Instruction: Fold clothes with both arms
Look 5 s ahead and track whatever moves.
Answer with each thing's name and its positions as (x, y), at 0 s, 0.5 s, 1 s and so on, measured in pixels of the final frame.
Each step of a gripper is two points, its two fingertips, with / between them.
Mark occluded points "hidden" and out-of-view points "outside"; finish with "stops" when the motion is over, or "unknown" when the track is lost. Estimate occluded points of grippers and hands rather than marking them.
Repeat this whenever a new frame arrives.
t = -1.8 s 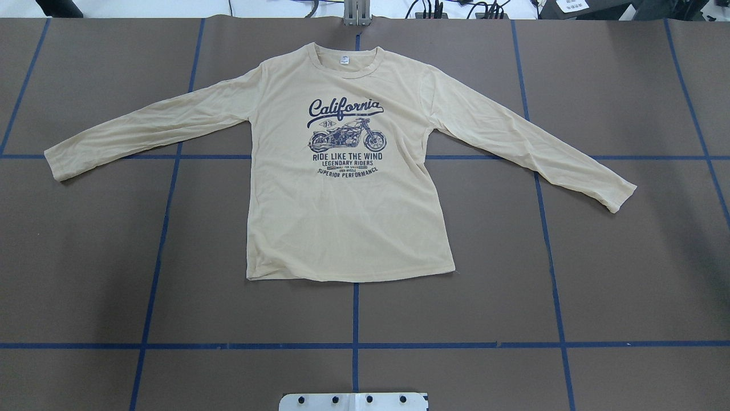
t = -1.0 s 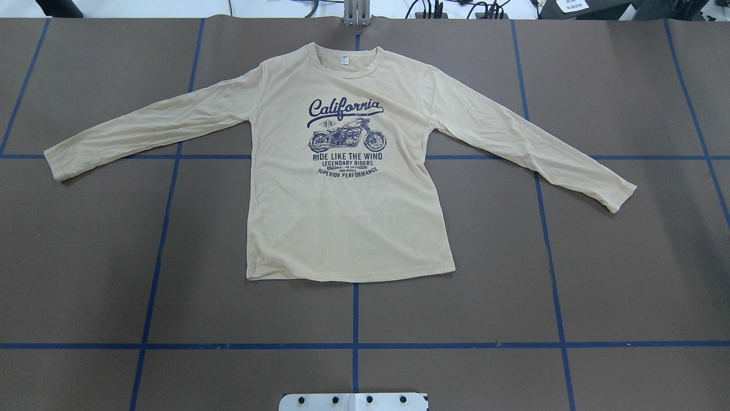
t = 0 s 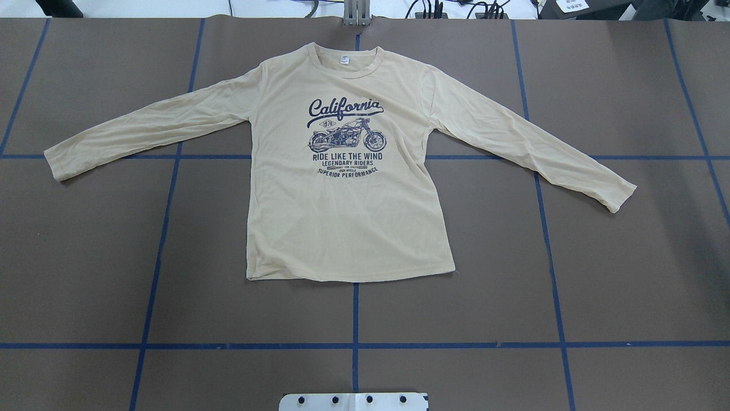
robot's right gripper: outside outside outside (728, 143)/outside (664, 163)/(702, 164) (628, 184)/(668, 186) (622, 181)/(663, 188) (621, 180)/(661, 188) (614, 176)/(652, 184) (615, 179)/(649, 187) (617, 183)/(647, 190)

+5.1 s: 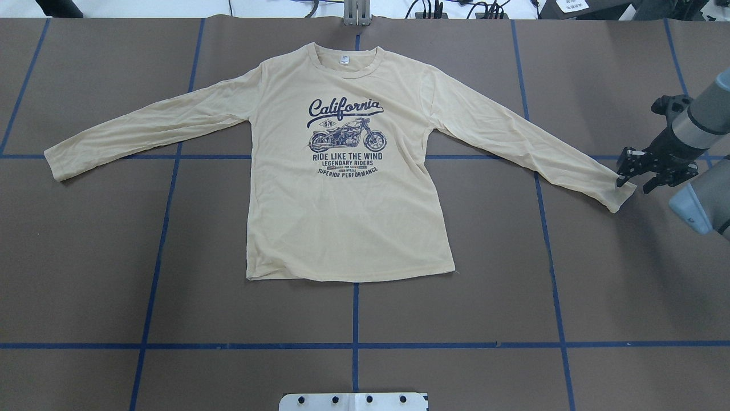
cream long-sleeve shirt: (344, 161) (344, 161) (339, 160) (333, 160) (327, 161) (321, 163) stops
robot's left gripper: outside outside outside outside outside outside outside outside outside outside/(11, 150) (30, 146)/(49, 153)
robot's right gripper: (618, 184)/(646, 191) (630, 186)/(631, 186) (586, 147)/(587, 147) (437, 103)/(438, 104) (315, 84)/(316, 84) (259, 100)/(260, 100) (233, 88)/(240, 91) (206, 72)/(248, 93) (322, 104)/(363, 126) (480, 129)/(522, 146) (538, 137)/(581, 151)

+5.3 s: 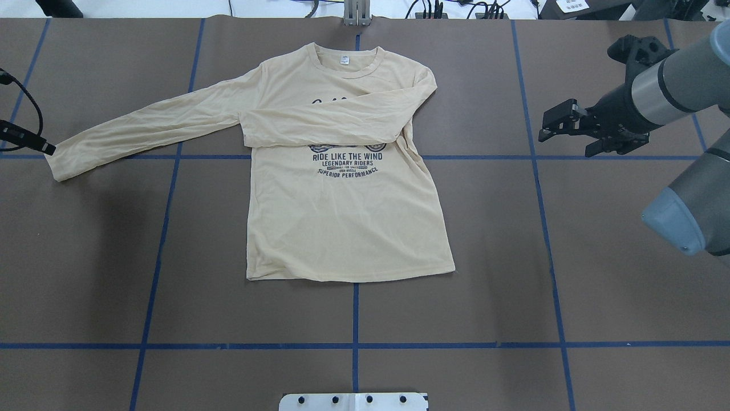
cream long-sleeve shirt: (318, 163) (318, 163) (318, 163) (318, 163) (318, 163) (318, 163) (318, 163) (319, 163) (325, 163) (335, 164) (341, 166)
robot's left gripper: (35, 145)/(53, 151) (34, 141)/(51, 147) (40, 146)/(57, 151) (41, 148)/(57, 154) (41, 150)/(56, 155) (44, 152)/(55, 156) (47, 154)/(54, 156) (60, 147)/(60, 147) (109, 112)/(109, 112) (238, 99)/(238, 99) (362, 119)/(362, 119)
robot's right gripper: (541, 138)/(584, 152) (541, 138)/(584, 151) (540, 139)/(583, 152) (540, 139)/(583, 153) (539, 139)/(582, 152) (540, 139)/(583, 152) (540, 140)/(583, 153) (542, 140)/(585, 154) (555, 147)/(598, 160) (595, 148)/(639, 156) (626, 141)/(672, 147)

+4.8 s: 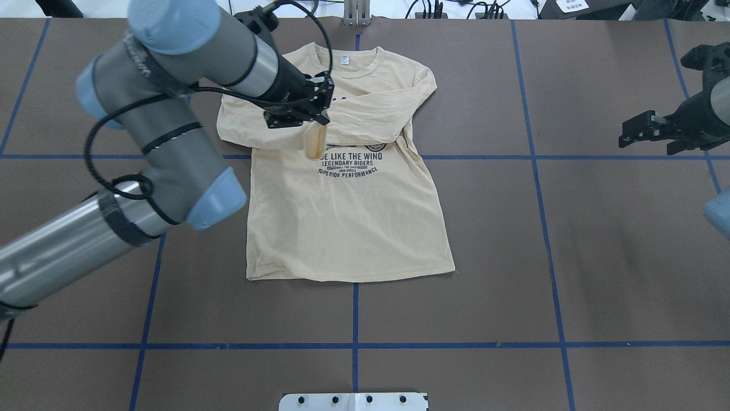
robot's left gripper: (326, 118)/(326, 118) (395, 108)/(396, 108) (403, 111)/(408, 107) (373, 136)/(399, 122) (296, 153)/(322, 144) (269, 155)/(294, 147) (266, 156)/(292, 148) (266, 157)/(292, 149) (265, 158)/(291, 150) (259, 159)/(285, 151) (232, 189)/(257, 179)
robot's right gripper: (621, 143)/(667, 150) (627, 139)/(672, 146) (622, 137)/(667, 144) (562, 154)/(603, 170) (462, 233)/(498, 258) (424, 250)/(457, 277) (420, 246)/(451, 271) (430, 248)/(461, 273) (435, 251)/(460, 271) (446, 260)/(446, 261) (449, 262)/(449, 262)

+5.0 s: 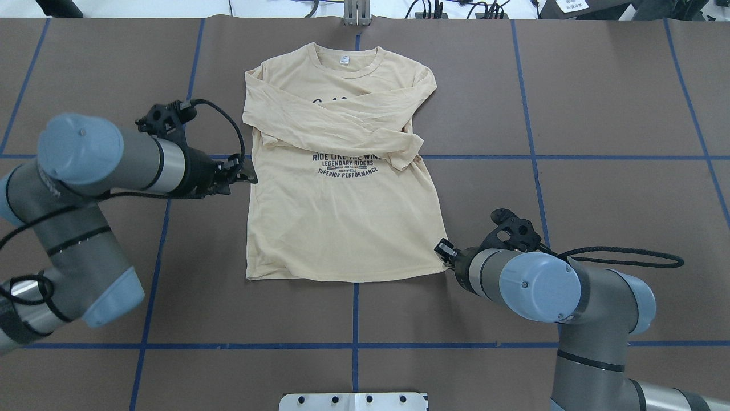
cream long-sleeve shirt: (343, 167) (343, 167) (343, 167) (343, 167) (343, 167) (346, 184) (348, 201) (350, 212) (350, 195) (350, 178) (350, 165)
robot's left gripper: (232, 186)/(257, 176) (243, 244)/(265, 235) (243, 257)/(262, 250) (245, 269)/(263, 261) (247, 272)/(262, 266) (255, 273)/(255, 273) (250, 292)/(250, 292) (256, 321)/(257, 321) (260, 317)/(260, 317) (254, 231)/(254, 231) (235, 156)/(236, 156)
robot's right gripper: (448, 262)/(449, 262) (450, 263)/(450, 264) (449, 263)/(450, 264) (449, 265)/(449, 265) (447, 267)/(448, 268) (445, 267)/(446, 267) (453, 279)/(454, 280) (467, 318)/(468, 319) (461, 286)/(462, 287) (461, 198)/(462, 199) (462, 148)/(463, 149)

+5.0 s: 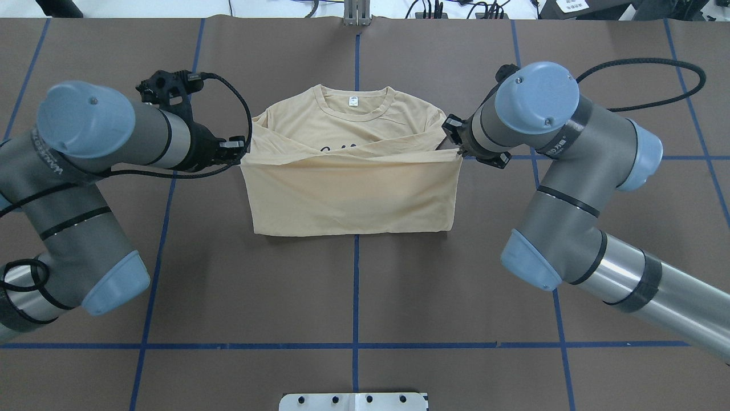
robot's left gripper: (237, 158)/(237, 158) (238, 119)/(239, 119) (243, 110)/(244, 110) (243, 102)/(243, 102) (232, 91)/(240, 89) (218, 77)/(229, 75) (201, 87)/(213, 84) (191, 89)/(204, 86) stops
robot's right gripper: (462, 150)/(463, 151) (446, 119)/(447, 120) (440, 113)/(441, 114) (435, 107)/(436, 108) (425, 81)/(445, 95) (425, 99)/(454, 129) (423, 159)/(451, 191) (430, 180)/(456, 211) (430, 177)/(455, 206) (427, 179)/(442, 198) (438, 193)/(438, 193)

